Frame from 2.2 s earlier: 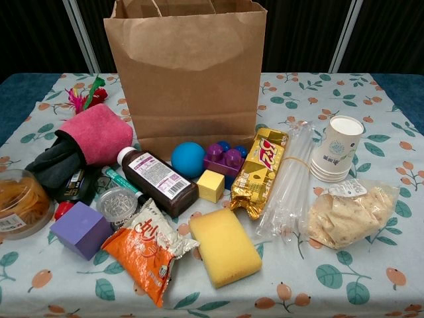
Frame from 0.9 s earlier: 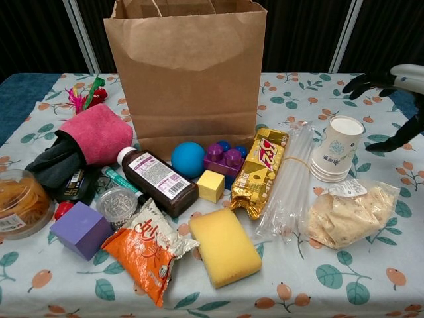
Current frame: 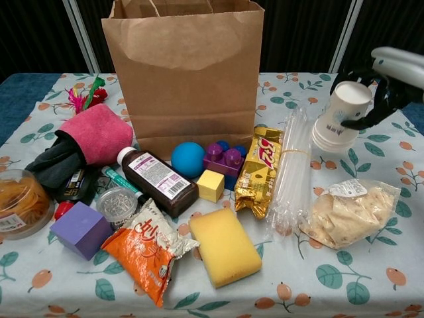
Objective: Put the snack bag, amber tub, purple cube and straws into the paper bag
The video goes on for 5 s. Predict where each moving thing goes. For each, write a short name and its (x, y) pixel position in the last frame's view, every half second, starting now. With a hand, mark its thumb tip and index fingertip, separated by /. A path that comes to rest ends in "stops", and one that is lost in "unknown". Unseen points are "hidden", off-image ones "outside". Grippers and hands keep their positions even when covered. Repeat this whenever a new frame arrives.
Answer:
stack of white paper cups: (342, 117) (314, 1) hidden (206, 5) hidden hidden hidden hidden hidden hidden hidden
clear snack bag: (350, 213) (350, 213) (350, 213) (350, 213) (350, 213) (350, 213) (350, 213) (353, 205) (358, 193) hidden hidden
right robot hand: (342, 123)/(332, 93) outside outside outside outside (391, 197)/(359, 114) (373, 237)/(334, 169) (357, 232)/(329, 180) (361, 212)/(344, 174) outside outside

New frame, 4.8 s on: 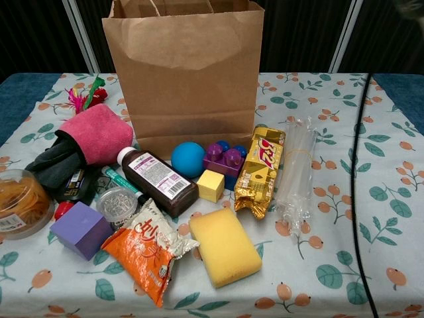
amber tub: (21, 204) (21, 204) (21, 204) (21, 204) (21, 204) (21, 204) (21, 204) (21, 204) (17, 208) (15, 189) (2, 94)
left robot hand: outside outside outside outside outside (0, 212)/(51, 165) (0, 214)/(43, 169) (0, 219)/(41, 177) (0, 222)/(39, 185) (0, 205)/(34, 168) outside

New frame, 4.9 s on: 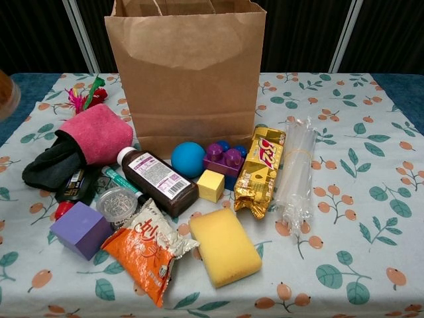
amber tub: (2, 94) hidden hidden hidden (182, 2) (189, 3) hidden hidden hidden hidden hidden
left robot hand: outside outside outside outside outside (170, 7)/(205, 0) outside outside outside outside (31, 237)/(92, 202)

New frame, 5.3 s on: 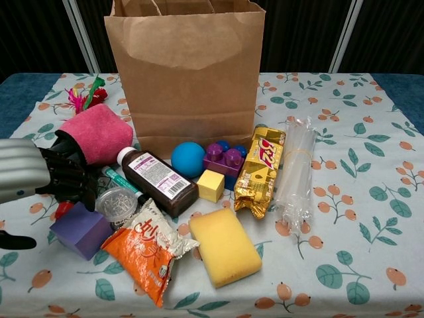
purple cube: (82, 231) (82, 231) (82, 231) (79, 231) (74, 204) (28, 62) hidden hidden hidden (233, 8) hidden
left robot hand: (36, 243)/(91, 210) (49, 240)/(102, 208) (51, 240)/(103, 210) (52, 237)/(93, 211) (47, 209)/(87, 182) (0, 74)/(36, 41) outside outside outside outside outside

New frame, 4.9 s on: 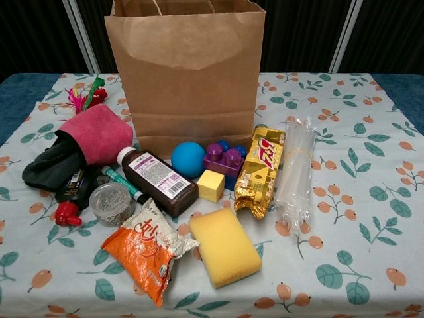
bundle of clear straws: (295, 176) (295, 176) (295, 176) (295, 176) (296, 176) (304, 184) (335, 201) (331, 200) (330, 201) (327, 202) (326, 204)
right robot hand: outside outside (415, 137)/(401, 86) (353, 143)/(309, 96) (316, 145)/(276, 109) (325, 160)/(281, 127) (382, 158)/(325, 124) (375, 151)/(309, 111) (378, 181)/(309, 155) (366, 201)/(307, 177) (354, 201)/(301, 181)

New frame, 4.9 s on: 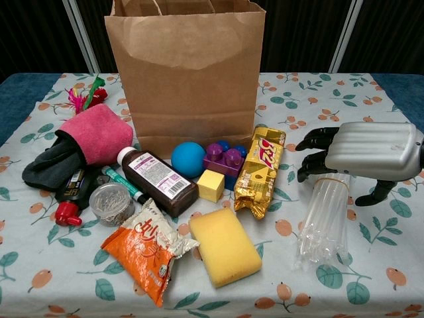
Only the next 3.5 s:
bundle of clear straws: (327, 204) (325, 200) (328, 85) hidden hidden (179, 7) (191, 8) (151, 9)
right robot hand: (356, 202)/(299, 181) (344, 193)/(314, 179) (352, 94)/(323, 63) outside outside outside outside outside

